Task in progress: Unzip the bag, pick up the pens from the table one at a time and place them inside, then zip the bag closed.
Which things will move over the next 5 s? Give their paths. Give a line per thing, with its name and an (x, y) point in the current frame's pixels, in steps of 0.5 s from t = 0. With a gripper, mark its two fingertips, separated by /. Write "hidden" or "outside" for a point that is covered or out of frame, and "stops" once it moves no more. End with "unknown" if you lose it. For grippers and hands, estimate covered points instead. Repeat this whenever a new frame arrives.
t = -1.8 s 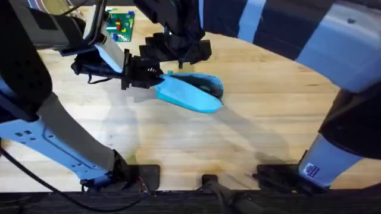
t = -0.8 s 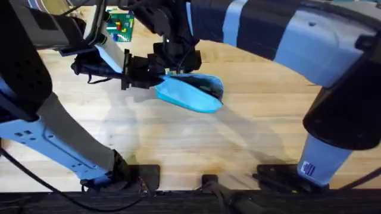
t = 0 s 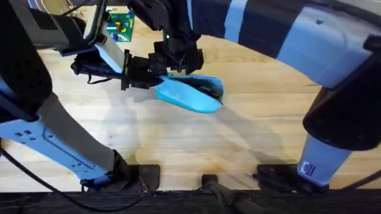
teal zipper pull loop: (170, 75) (170, 76) (170, 76) (170, 77) (171, 77) (174, 76) (180, 75) (192, 75) (204, 74) (209, 75) (212, 75)
robot's right gripper: (167, 73)/(185, 71) (167, 73)/(178, 72) (168, 74)/(172, 73) (171, 74)/(171, 74) (172, 74)/(172, 74) (179, 71)/(179, 71) (184, 71)/(184, 71) (198, 70)/(198, 70) (208, 69)/(209, 69) (215, 69)/(215, 69) (230, 64)/(230, 64)

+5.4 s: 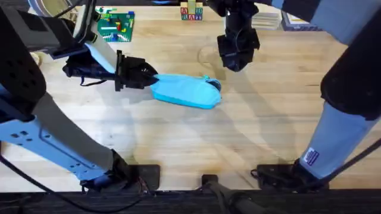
robot's right gripper: (237, 67)/(237, 67) (237, 67)/(237, 67) (240, 60)/(240, 60) (250, 46)/(251, 46) (244, 57)/(284, 55) (224, 53)/(260, 56) (204, 51)/(238, 53) (194, 60)/(225, 61) (194, 64)/(224, 67) (194, 68)/(223, 71) (194, 68)/(222, 73)

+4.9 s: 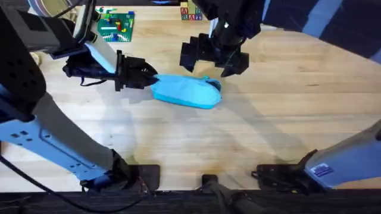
teal zipper pull loop: (206, 78) (205, 81) (206, 83) (207, 82) (210, 78) (219, 76) (228, 78) (244, 84) (259, 89) (268, 93) (267, 93)
robot's right gripper: (194, 68)/(222, 73) (197, 77)/(214, 79) (206, 80)/(209, 80) (208, 80)/(208, 80) (212, 74)/(212, 74) (222, 71)/(222, 71) (231, 74)/(231, 74) (238, 83)/(238, 83) (263, 84)/(263, 84) (270, 82)/(270, 82) (266, 82)/(274, 82)

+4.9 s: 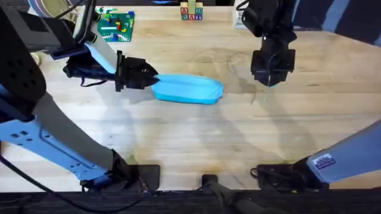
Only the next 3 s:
robot's left gripper: (159, 76)/(159, 76) (159, 76)/(159, 76) (159, 76)/(159, 76) (159, 76)/(159, 76) (157, 64)/(159, 87) (155, 59)/(158, 85) (147, 52)/(152, 82)
robot's right gripper: (270, 82)/(270, 82) (255, 82)/(286, 82) (257, 67)/(292, 71) (241, 70)/(277, 67) (234, 76)/(268, 70) (236, 76)/(270, 68) (239, 75)/(272, 67)

